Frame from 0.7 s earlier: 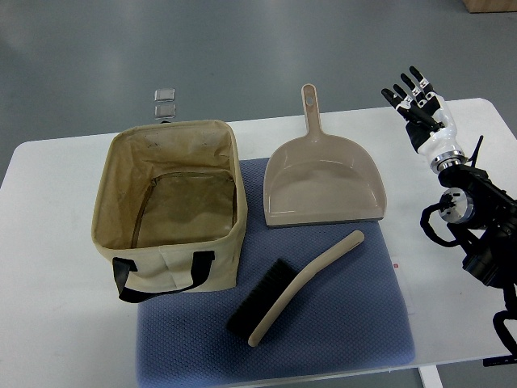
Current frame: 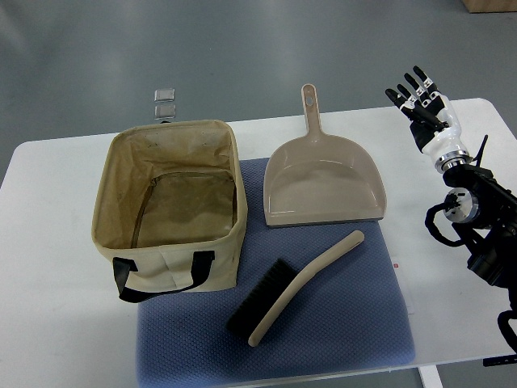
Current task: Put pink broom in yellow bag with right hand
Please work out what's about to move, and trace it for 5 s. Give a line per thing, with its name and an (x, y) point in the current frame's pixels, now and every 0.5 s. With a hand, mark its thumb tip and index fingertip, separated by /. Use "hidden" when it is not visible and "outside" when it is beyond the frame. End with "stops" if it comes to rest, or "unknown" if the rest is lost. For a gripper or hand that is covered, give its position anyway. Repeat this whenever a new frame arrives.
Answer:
beige-pink hand broom with black bristles: (290, 290) (290, 290) (290, 290) (290, 290) (290, 290) (290, 290) (290, 290) (290, 290) (290, 290) (297, 288) (325, 246)
white and black five-fingered robot hand: (388, 91)/(416, 68) (389, 135)/(390, 101) (391, 178)/(364, 134) (393, 221)/(338, 167) (379, 263)/(321, 219) (359, 272)/(308, 236) (348, 272)/(308, 246) (342, 269)/(314, 255) (333, 268)/(314, 259) (339, 261)/(322, 253) (371, 214)/(356, 205)

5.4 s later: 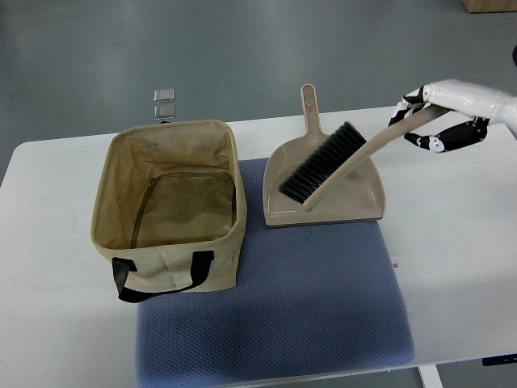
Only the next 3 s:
beige-pink hand broom with black bristles: (355, 158) (296, 172) (236, 186) (190, 200) (191, 211) stops
white and black five-fingered robot hand: (406, 137)/(390, 124) (344, 145)/(320, 124) (282, 153)/(249, 123) (242, 148)/(206, 106) (311, 103)/(307, 50) (372, 88)/(400, 54) (376, 91)/(405, 65)

